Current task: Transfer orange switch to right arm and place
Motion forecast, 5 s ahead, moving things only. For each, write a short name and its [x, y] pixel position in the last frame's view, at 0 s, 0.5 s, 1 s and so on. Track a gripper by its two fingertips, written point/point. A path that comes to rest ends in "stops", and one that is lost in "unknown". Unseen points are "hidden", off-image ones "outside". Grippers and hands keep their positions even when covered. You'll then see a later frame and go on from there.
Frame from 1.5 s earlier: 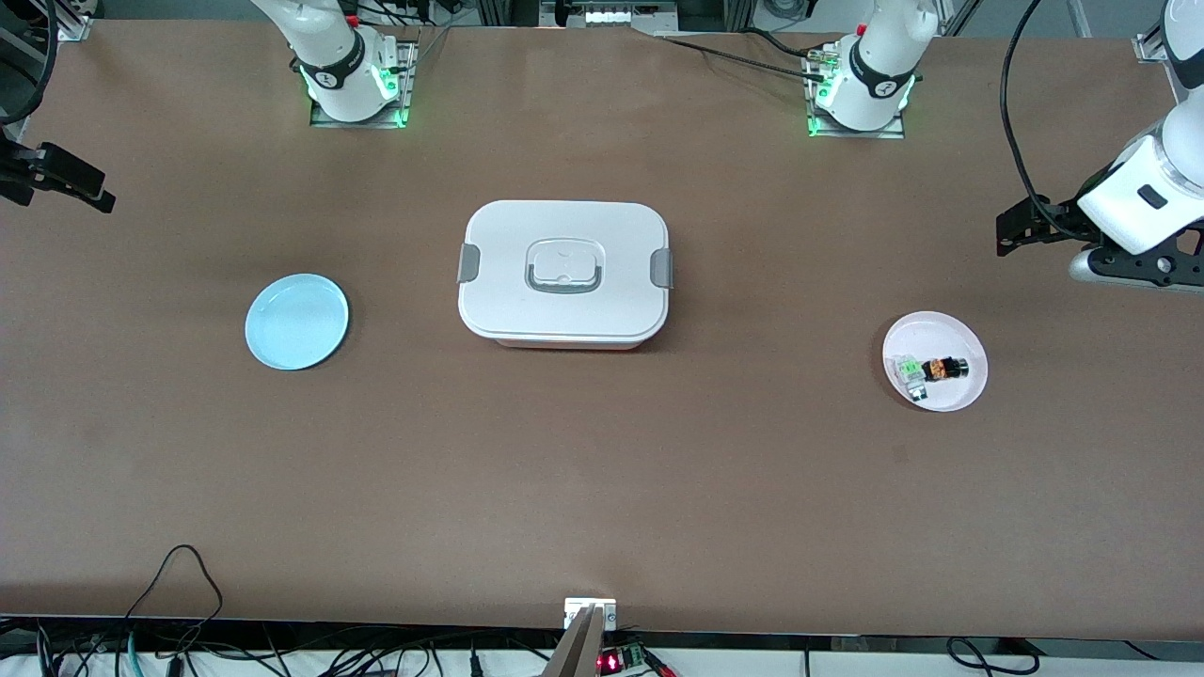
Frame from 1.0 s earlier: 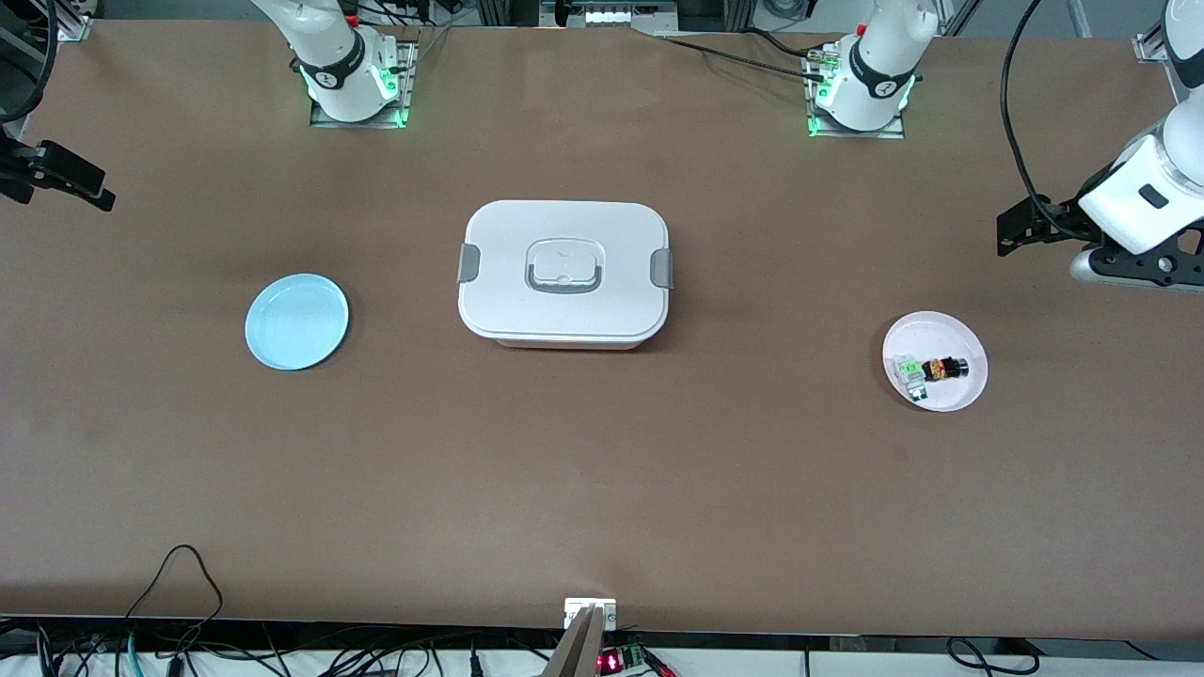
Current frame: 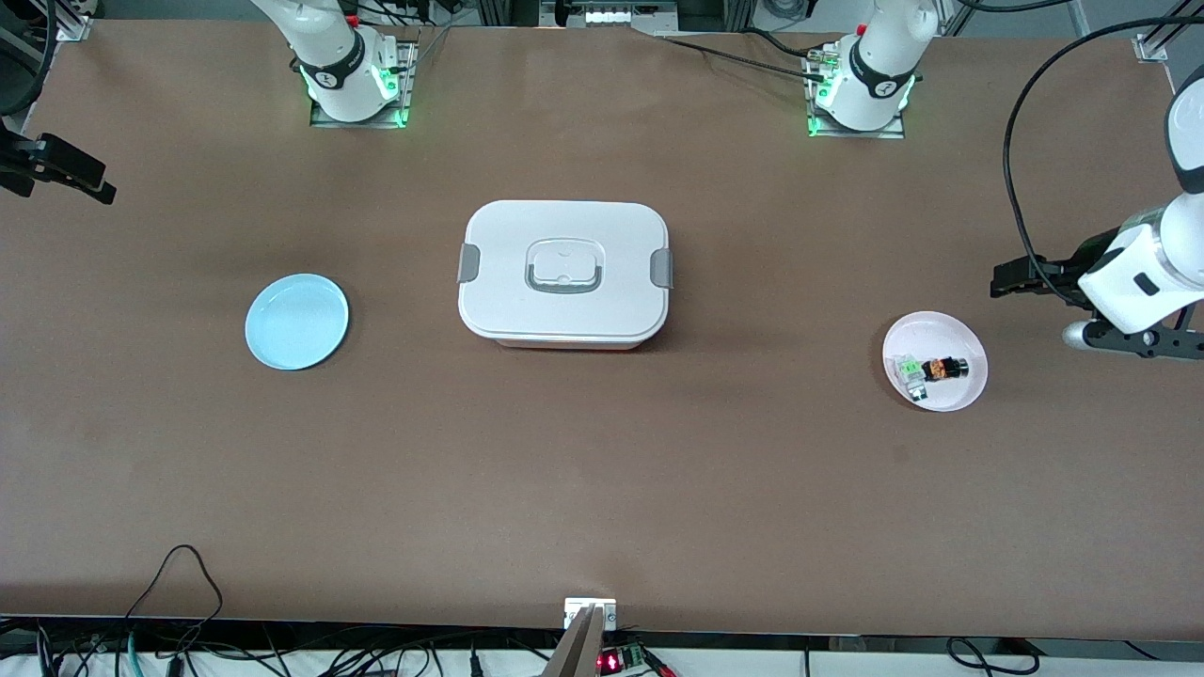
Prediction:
orange and black switch: [944, 369] [944, 369] [944, 369] [944, 369] [944, 369] [944, 369] [944, 369] [944, 368] [952, 363] [941, 348] [877, 334]
robot's left gripper: [994, 292]/[1063, 300] [946, 359]/[1006, 366] [941, 363]/[996, 367] [930, 354]/[981, 356] [930, 357]/[974, 357] [924, 366]/[968, 364] [923, 369]/[966, 368] [924, 372]/[960, 371] [937, 365]/[975, 365] [934, 354]/[972, 363] [875, 312]/[892, 337]
robot's right gripper: [33, 190]/[109, 198] [36, 192]/[111, 199] [53, 203]/[127, 209] [65, 201]/[136, 207] [73, 203]/[143, 208] [74, 203]/[144, 208] [81, 205]/[150, 210] [81, 205]/[150, 210] [103, 206]/[167, 208] [186, 221]/[231, 216] [267, 244]/[287, 235]

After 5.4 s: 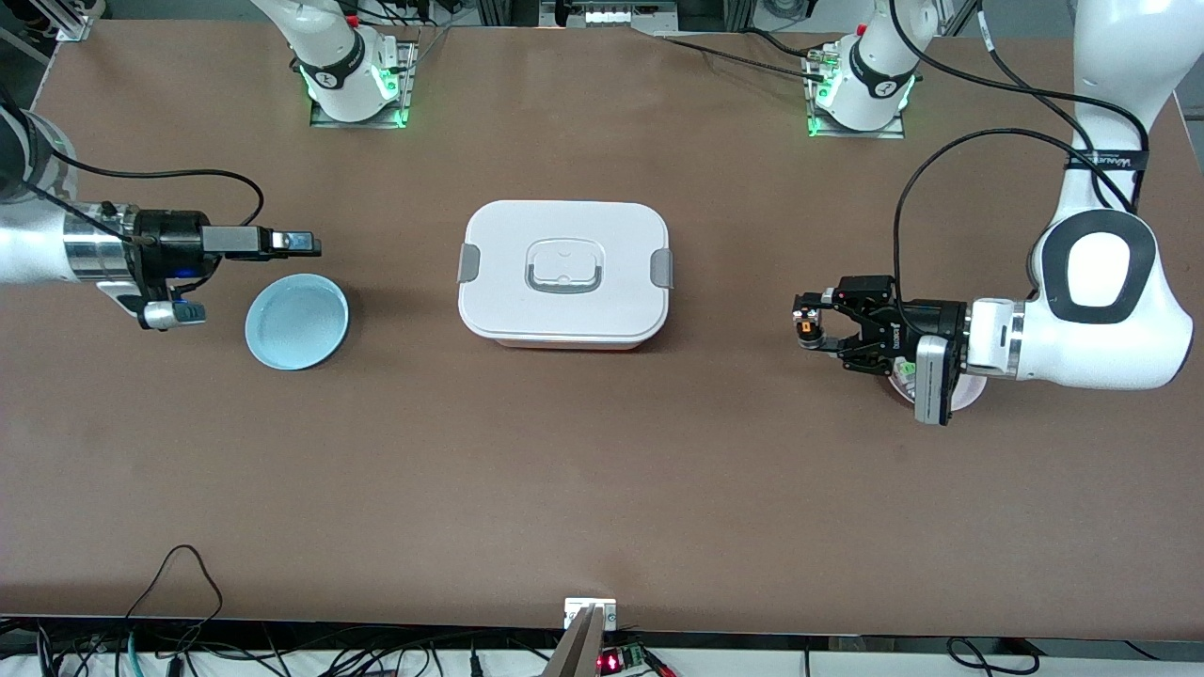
orange and black switch: [811, 325] [698, 296] [586, 266] [494, 242] [480, 242] [467, 241] stops
robot's left gripper: [802, 302]/[808, 340] [673, 274]/[674, 327] [560, 258]/[566, 315] [486, 222]/[496, 277] [469, 220]/[482, 273] [464, 218]/[476, 272] [464, 220]/[476, 273] [464, 221]/[476, 274] [463, 222]/[476, 275] [463, 221]/[477, 277] [478, 215]/[493, 289]
robot's right gripper: [320, 247]/[314, 242] [358, 243]/[344, 239] [408, 234]/[403, 233] [438, 243]/[428, 248] [458, 237]/[450, 243] [470, 236]/[465, 244] [478, 232]/[474, 240] [487, 231]/[485, 237] stops

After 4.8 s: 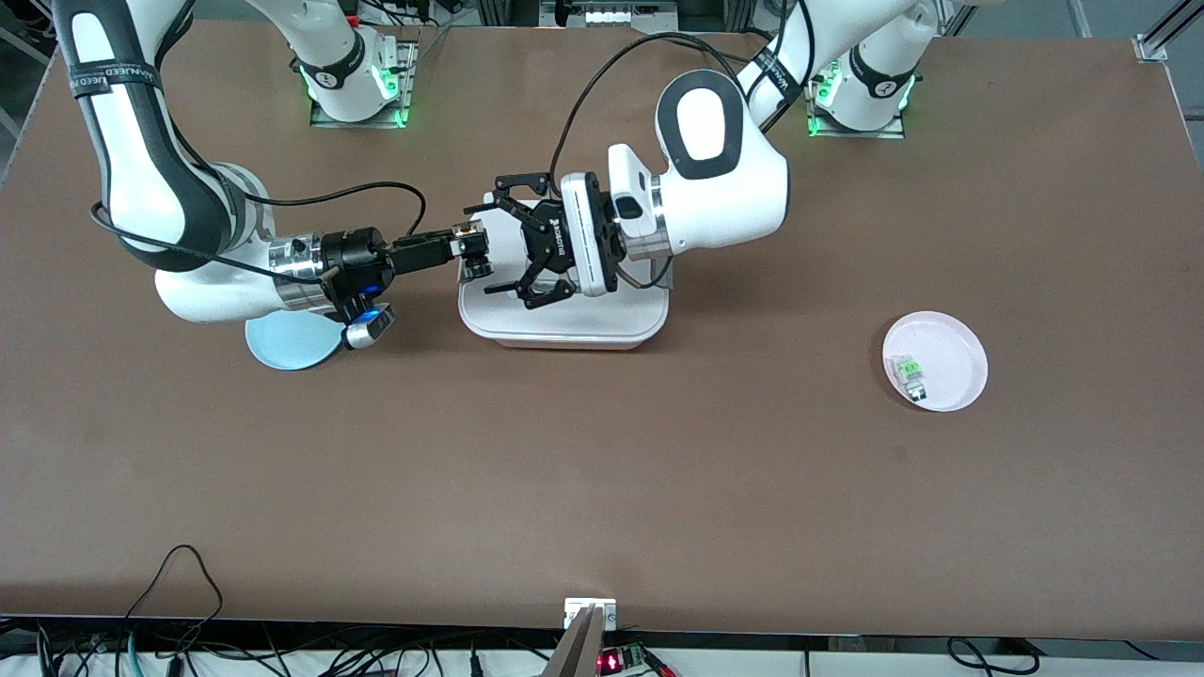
orange and black switch: [467, 241] [457, 247] [395, 271] [332, 294] [279, 317] [277, 323] [288, 322] stops
robot's left gripper: [467, 214]/[485, 287] [528, 219]/[531, 297] [629, 199]/[620, 274] [706, 182]/[704, 246] [789, 211]/[823, 260] [881, 285]/[938, 323] [940, 292]/[1014, 304] [971, 251]/[1050, 264] [983, 241]/[1060, 251] stops
robot's right gripper: [488, 236]/[486, 240] [476, 240]/[478, 241] [413, 251]/[426, 248] [323, 287]/[344, 277] [261, 321]/[281, 303] [255, 332]/[266, 311] [272, 332]/[279, 312] [274, 339]/[280, 319] [287, 340]/[293, 320] [280, 342]/[293, 308] [250, 354]/[282, 306]

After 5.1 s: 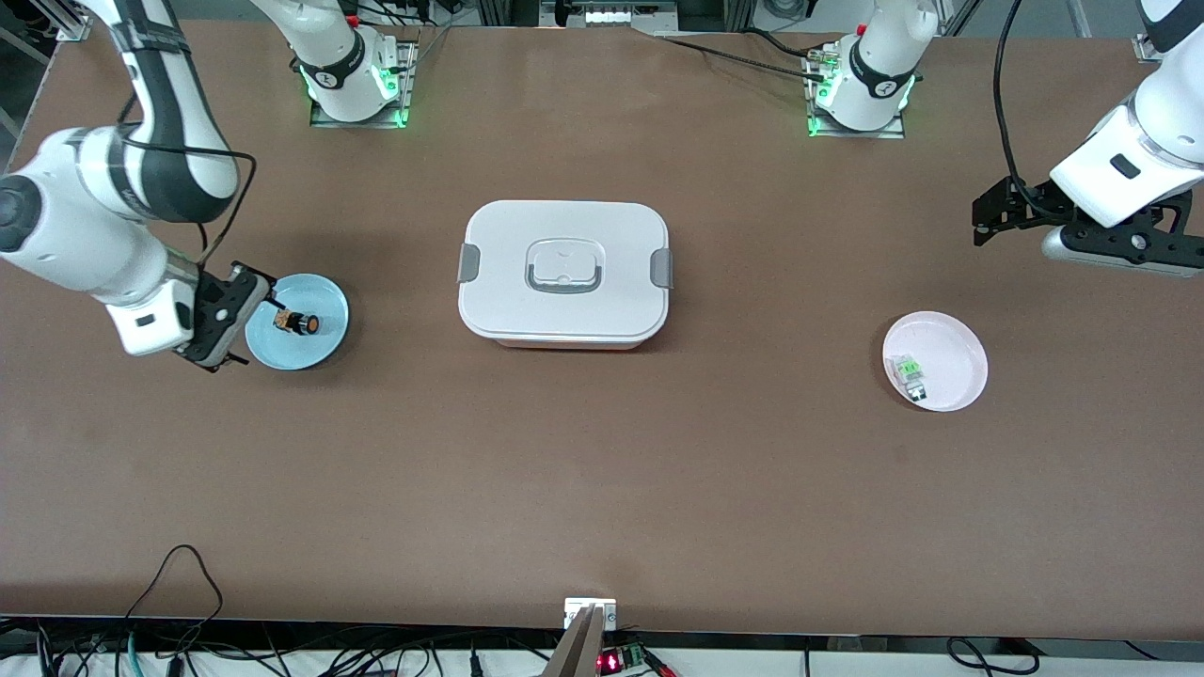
robot's right gripper: [240, 360]/[275, 310] [212, 348]/[266, 312] [209, 283]/[277, 286] [72, 247]/[147, 266] [56, 240]/[133, 253] [61, 216]/[133, 223] [70, 214]/[142, 223] [45, 208]/[120, 218] [38, 205]/[114, 215] [47, 214]/[122, 224] [40, 221]/[116, 231]

